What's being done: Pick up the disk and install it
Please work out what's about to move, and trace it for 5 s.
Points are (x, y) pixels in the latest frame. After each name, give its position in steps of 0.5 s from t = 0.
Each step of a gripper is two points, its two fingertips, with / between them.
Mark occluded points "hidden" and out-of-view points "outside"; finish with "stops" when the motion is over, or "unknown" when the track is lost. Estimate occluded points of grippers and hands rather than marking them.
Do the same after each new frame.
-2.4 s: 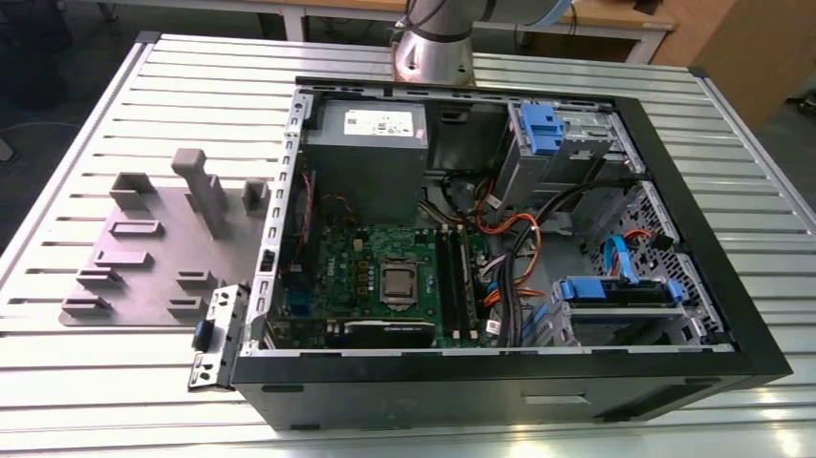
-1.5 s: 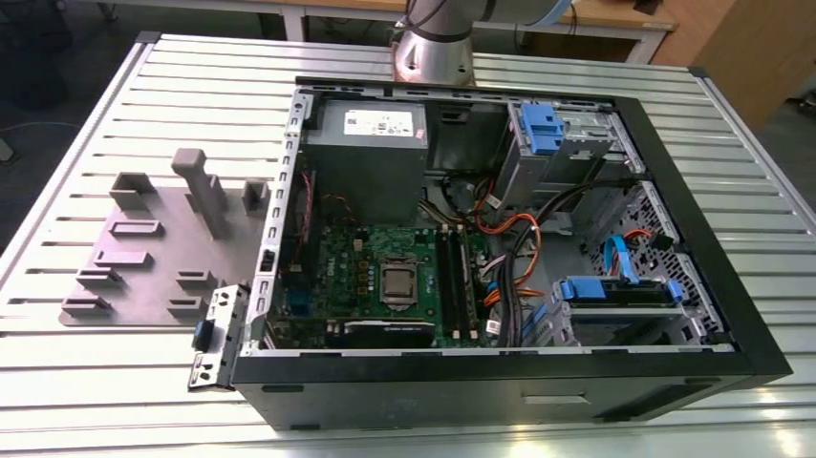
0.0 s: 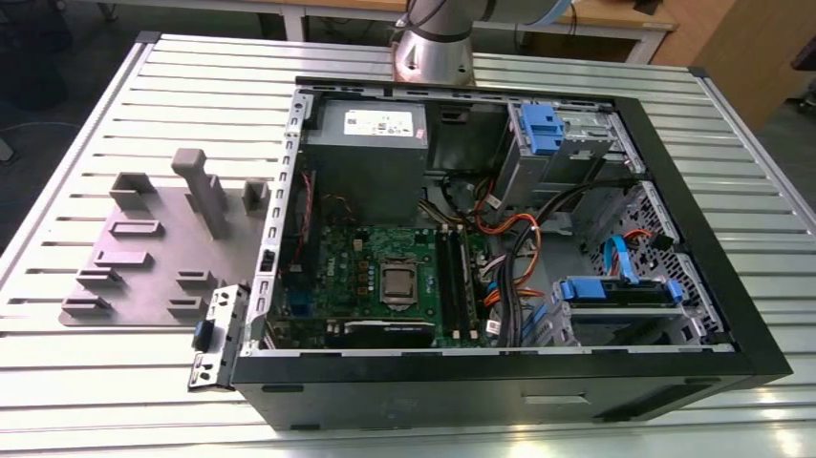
gripper: (805, 63)/outside (798, 63)/(814, 82) (796, 64)/(813, 83) (786, 76)/(803, 95) (777, 88)/(792, 106) (770, 96)/(785, 115) (763, 108)/(777, 127) (756, 122)/(770, 141) (748, 133)/(761, 152) (738, 141)/(751, 160) (729, 150)/(741, 169)

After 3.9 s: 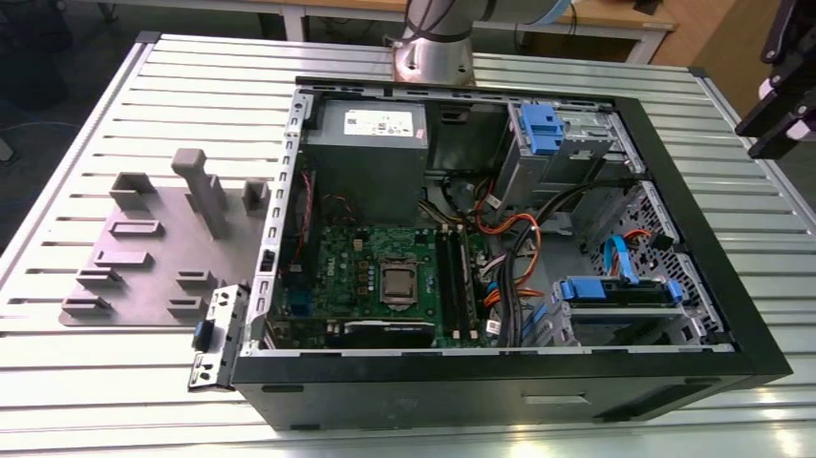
gripper: (750, 131)/(763, 150) (740, 139)/(753, 158) (731, 148)/(743, 167) (723, 157)/(735, 176) (716, 164)/(728, 183) (716, 164)/(727, 183) (711, 170)/(722, 189) (705, 178)/(715, 196) (702, 180)/(712, 198) (696, 184)/(706, 202) (690, 191)/(699, 209)

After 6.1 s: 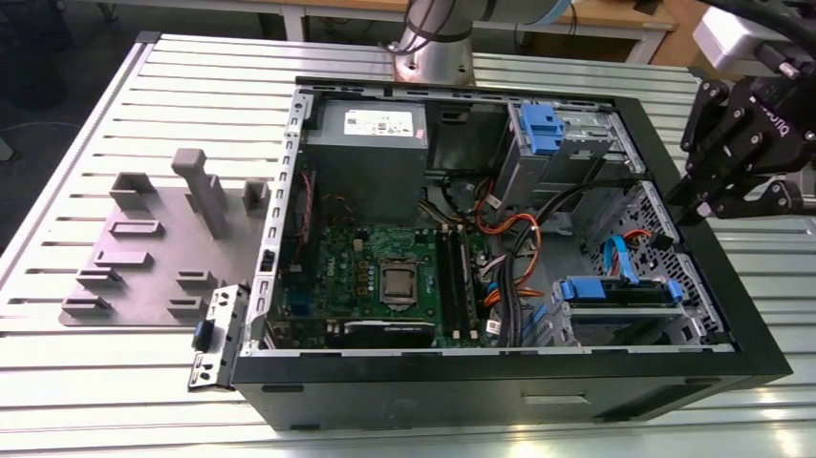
gripper: (678, 203)/(687, 221) (672, 210)/(680, 227) (669, 214)/(677, 231) (666, 218)/(674, 236) (665, 221)/(673, 238) (660, 226)/(668, 244) (658, 230)/(665, 247) (657, 230)/(665, 247) (657, 230)/(665, 247) stops

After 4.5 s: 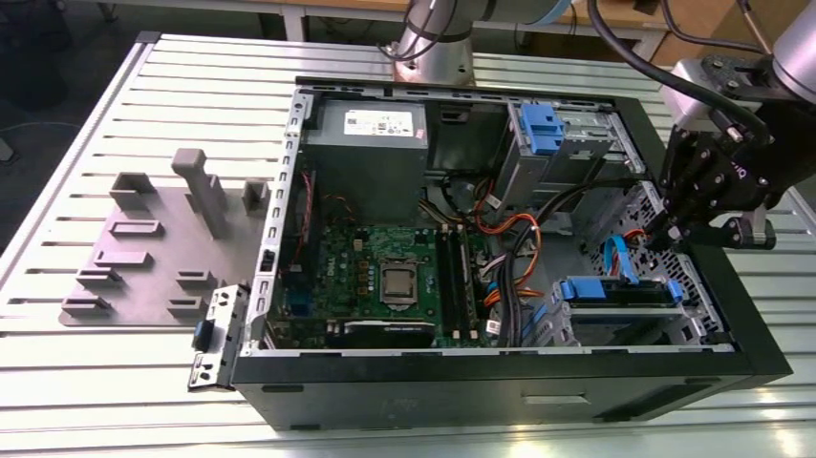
black power connector with orange wires: (654, 239) (654, 239) (652, 241) (649, 243) (648, 245) (649, 248) (651, 251) (652, 255) (654, 259) (656, 263) (658, 268)
gripper: (660, 236)/(662, 241) (660, 236)/(662, 241) (658, 237)/(660, 242) (654, 240)/(656, 245) (655, 243)/(657, 248) (657, 246)/(659, 251) (657, 250)/(660, 256) (658, 255)/(661, 261) (660, 261)/(662, 266) (662, 267)/(664, 273) (665, 274)/(667, 280)

